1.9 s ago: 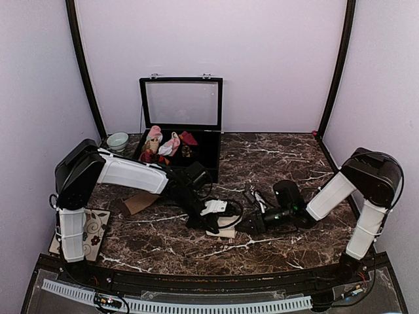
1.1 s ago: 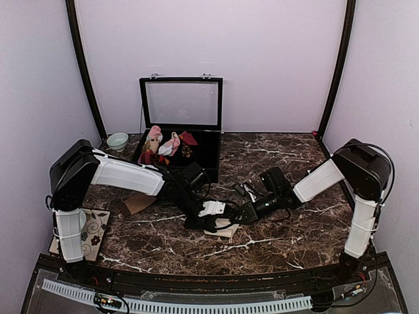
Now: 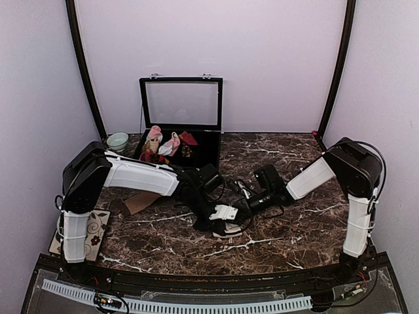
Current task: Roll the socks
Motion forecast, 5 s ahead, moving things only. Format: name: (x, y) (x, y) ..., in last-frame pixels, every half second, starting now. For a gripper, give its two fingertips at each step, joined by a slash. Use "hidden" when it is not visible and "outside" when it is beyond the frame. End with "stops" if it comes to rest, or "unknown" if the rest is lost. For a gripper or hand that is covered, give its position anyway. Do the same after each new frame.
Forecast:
cream ribbed sock: (227, 228) (228, 226) (228, 226) (228, 226) (228, 226) (228, 226) (227, 226) (226, 224) (232, 223) (236, 222) (236, 222)
robot's left gripper: (224, 233)/(223, 235) (224, 235)/(223, 237) (223, 236)/(223, 237) (224, 235)/(224, 235) (224, 235)/(224, 236) (223, 236)/(223, 236) (219, 234)/(219, 237) (196, 205)/(199, 220) (200, 192)/(202, 214) (204, 195)/(205, 216) (218, 216)/(215, 233)
robot's right gripper: (225, 217)/(226, 217) (232, 206)/(236, 203) (251, 204)/(260, 196) (250, 216)/(259, 199) (240, 244)/(242, 231) (230, 242)/(231, 232) (227, 234)/(227, 232) (228, 232)/(228, 230) (234, 229)/(235, 228) stops

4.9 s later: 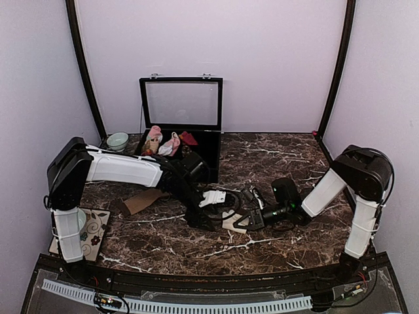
cream ribbed sock: (236, 222) (236, 222) (236, 222) (236, 222) (236, 223) (238, 225) (234, 231) hidden hidden hidden (227, 230)
robot's left gripper: (217, 213)/(214, 231) (224, 220)/(219, 238) (224, 209)/(220, 226) (233, 212)/(228, 229) (232, 220)/(228, 232) (233, 224)/(230, 231) (226, 230)/(224, 235) (226, 234)/(225, 237) (226, 234)/(225, 237) (218, 225)/(215, 234) (193, 183)/(198, 204)
robot's right gripper: (235, 227)/(236, 227) (236, 227)/(236, 227) (236, 227)/(236, 227) (236, 228)/(236, 228) (236, 228)/(236, 228) (241, 228)/(246, 225) (248, 242)/(254, 233) (231, 251)/(234, 238) (228, 245)/(230, 233) (222, 237)/(224, 233) (224, 233)/(225, 231)

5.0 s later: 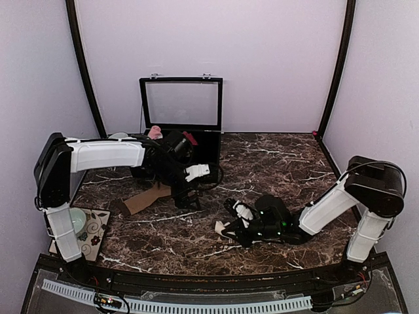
cream ribbed sock: (227, 230) (231, 229) (234, 228) (238, 228) (229, 220) (225, 200) (224, 189) (219, 189) (217, 187) (206, 167) (194, 152)
robot's left gripper: (195, 186)/(199, 208) (204, 203)/(202, 221) (228, 217)/(222, 237) (234, 222)/(232, 230) (226, 218)/(226, 220) (222, 201)/(222, 202) (224, 192)/(223, 192) (219, 193)/(218, 192) (219, 192)/(217, 192) (178, 160)/(181, 162) (138, 167)/(148, 176)
robot's right gripper: (224, 234)/(225, 232) (231, 230)/(232, 230) (234, 229)/(235, 229) (235, 228)/(235, 228) (240, 224)/(247, 221) (256, 187)/(270, 174) (248, 195)/(252, 169) (232, 198)/(232, 177) (223, 190)/(223, 189) (211, 168)/(211, 167) (194, 152)/(194, 151)

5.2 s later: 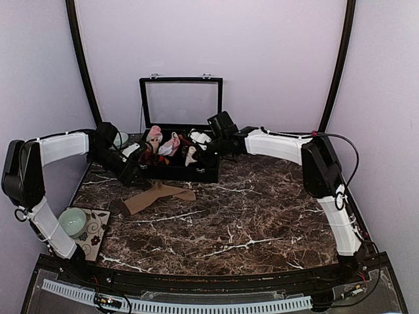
robot's left gripper: (136, 175)/(146, 184) (136, 176)/(145, 186) (135, 176)/(145, 187) (134, 177)/(144, 188) (137, 173)/(146, 183) (171, 151)/(177, 160) (180, 156)/(188, 165) (179, 152)/(188, 164) (174, 150)/(183, 163) (176, 147)/(185, 162) (130, 143)/(141, 155)
robot's right gripper: (194, 157)/(194, 157) (190, 163)/(190, 162) (185, 164)/(190, 156) (181, 150)/(188, 142) (187, 167)/(192, 159) (186, 171)/(191, 165) (188, 173)/(192, 166) (190, 174)/(195, 164) (207, 169)/(213, 159) (212, 171)/(224, 158) (219, 157)/(231, 156)

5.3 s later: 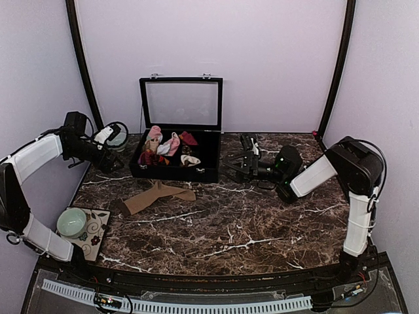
brown sock with dark cuff: (153, 197) (153, 197) (160, 196) (179, 219) (183, 224) (183, 224) (184, 226) (189, 226) (195, 228) (195, 230) (192, 230)
robot's left gripper: (111, 154)/(124, 165) (133, 191)/(138, 200) (141, 196)/(144, 204) (163, 229)/(162, 237) (164, 234)/(164, 241) (165, 224)/(164, 232) (173, 229)/(172, 238) (179, 232)/(177, 241) (183, 236)/(181, 244) (172, 229)/(170, 238) (162, 215)/(161, 224)
robot's right gripper: (223, 162)/(219, 170) (212, 183)/(212, 185) (202, 208)/(214, 200) (222, 221)/(237, 212) (206, 208)/(221, 201) (192, 204)/(206, 202) (191, 200)/(200, 200) (193, 194)/(198, 196) (199, 188)/(207, 190) (206, 205)/(220, 205) (186, 250)/(200, 235)

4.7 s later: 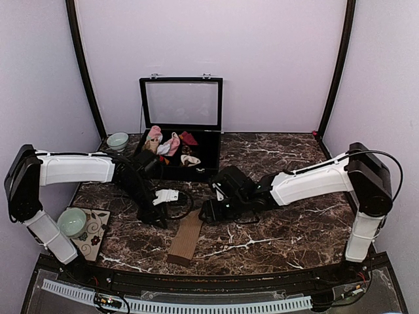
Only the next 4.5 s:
brown sock with dark cuff: (192, 230) (192, 230) (192, 230) (195, 221) (218, 178) (233, 153) (237, 134) (228, 209) (227, 213) (227, 213)
robot's left gripper: (167, 217)/(166, 228) (155, 209)/(156, 217) (152, 209)/(154, 217) (152, 206)/(154, 213) (153, 204)/(155, 211) (153, 205)/(156, 211) (156, 199)/(158, 205) (158, 202)/(160, 210) (184, 227)/(180, 238) (211, 240)/(207, 248)
robot's right gripper: (200, 217)/(215, 215) (186, 264)/(194, 244) (181, 270)/(182, 255) (191, 249)/(191, 249) (228, 138)/(228, 138) (242, 118)/(242, 118) (227, 150)/(227, 150) (219, 248)/(219, 248) stops

